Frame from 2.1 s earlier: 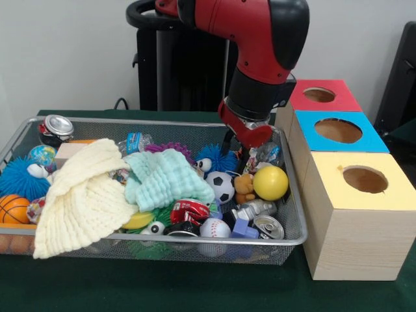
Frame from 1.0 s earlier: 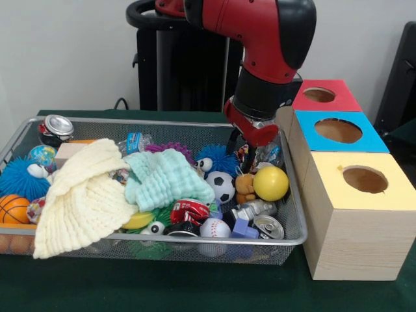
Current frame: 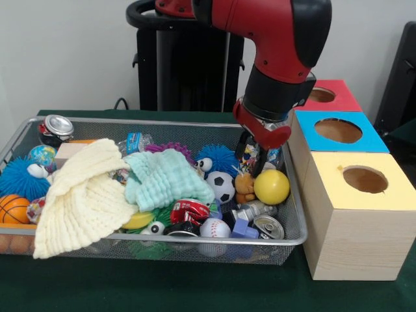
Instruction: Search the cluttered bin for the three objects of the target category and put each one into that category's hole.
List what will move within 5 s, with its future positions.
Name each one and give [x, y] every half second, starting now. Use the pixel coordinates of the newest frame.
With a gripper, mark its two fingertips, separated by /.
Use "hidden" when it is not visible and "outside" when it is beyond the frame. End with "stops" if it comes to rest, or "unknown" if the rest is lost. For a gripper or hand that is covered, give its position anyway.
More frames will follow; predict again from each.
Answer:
small brown teddy bear: [245, 189] [245, 189] [244, 189] [243, 190] [241, 191] [243, 188] [247, 176] [248, 153] [245, 140] [251, 136] [272, 128]
crumpled multicoloured and white paper: [255, 162] [255, 162] [255, 162] [254, 164] [254, 165] [254, 162] [255, 154] [256, 143] [253, 156] stops
gripper: [248, 171]/[235, 157] [247, 174]/[236, 160] [248, 177]/[239, 162] [246, 185]/[238, 170] [242, 187]/[240, 184] [243, 182]/[242, 181] [252, 163]/[251, 161] [251, 138]/[251, 137] [248, 127]/[247, 126] [255, 125]/[254, 124] [283, 113]/[282, 112]

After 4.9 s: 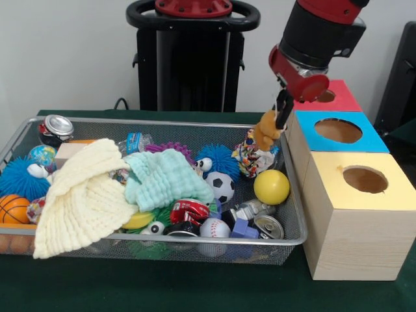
small brown teddy bear: [267, 131] [293, 114] [301, 99] [299, 87] [311, 77] [314, 75] [314, 73] [319, 73] [326, 72] [330, 72] [320, 67]
gripper: [270, 119]/[270, 118] [299, 101]/[298, 100] [305, 88]/[304, 87] [300, 76]/[299, 75] [316, 64]/[315, 63] [318, 62]/[317, 61] [317, 61]/[316, 60] [321, 61]/[320, 60] [330, 61]/[329, 60] [333, 61]/[331, 60] [322, 57]/[321, 56]

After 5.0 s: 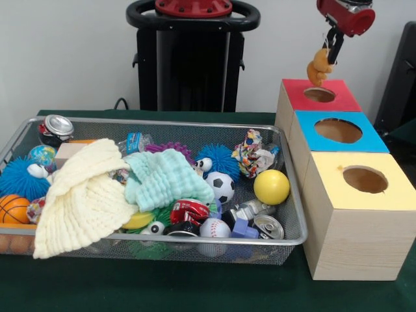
small brown teddy bear: [320, 67] [317, 67] [319, 68] [320, 70] [319, 73] [322, 82] [328, 88] [326, 92] [322, 96] [318, 97] [314, 96]
gripper: [322, 57]/[321, 56] [319, 57]/[319, 56] [321, 58]/[320, 57] [322, 59]/[321, 58] [321, 63]/[320, 62] [323, 71]/[322, 70] [329, 78]/[328, 77] [328, 83]/[327, 83] [321, 88]/[320, 87] [321, 94]/[309, 83] [313, 95]/[302, 85]

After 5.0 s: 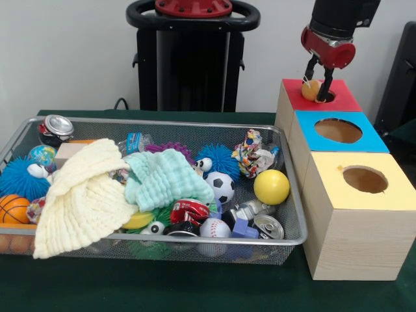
gripper: [314, 96]/[302, 85] [312, 94]/[304, 87] [312, 90]/[310, 89] [314, 91]/[309, 87] [320, 95]/[308, 84] [320, 94]/[308, 84] [307, 75]/[296, 64] [294, 57]/[283, 45] [232, 71]/[224, 58] [179, 87]/[172, 73] [145, 107]/[137, 93]

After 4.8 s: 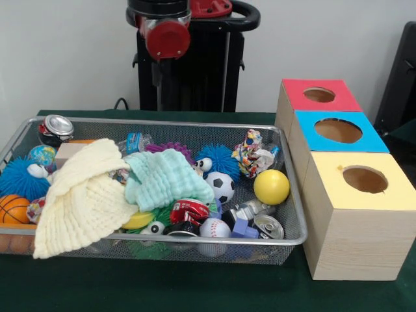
pale yellow cloth: [83, 200] [83, 200] [84, 200] [86, 204] [91, 206] [107, 198] [151, 152] [185, 121] [185, 178] [135, 254] [120, 268]
mint green cloth: [166, 180] [166, 180] [166, 180] [166, 180] [168, 179] [177, 178] [186, 181] [187, 183] stops
crumpled polka-dot paper: [106, 178] [106, 178] [106, 179] [106, 186] hidden hidden [166, 116] [180, 106] [184, 142] [181, 213] [217, 299]
gripper: [159, 98]/[152, 84] [116, 119]/[108, 106] [89, 145]/[81, 132] [98, 192]/[89, 180] [101, 198]/[100, 196] [109, 184]/[108, 184] [148, 129]/[147, 129] [199, 77]/[198, 76] [203, 72]/[180, 62] [189, 70]/[167, 61] [136, 84]/[120, 73]

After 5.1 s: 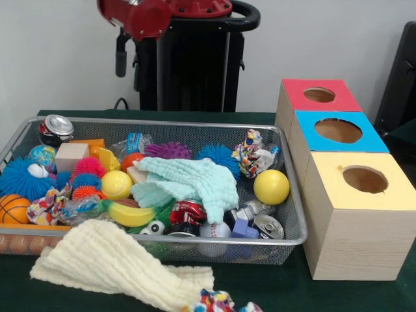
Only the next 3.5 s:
pale yellow cloth: [119, 270] [122, 284] stops
gripper: [132, 86]/[117, 74] [115, 102]/[101, 90] [118, 115]/[104, 103] [126, 135]/[111, 123] [162, 113]/[143, 101] [206, 91]/[183, 81] [238, 114]/[215, 106] [262, 137]/[231, 135]

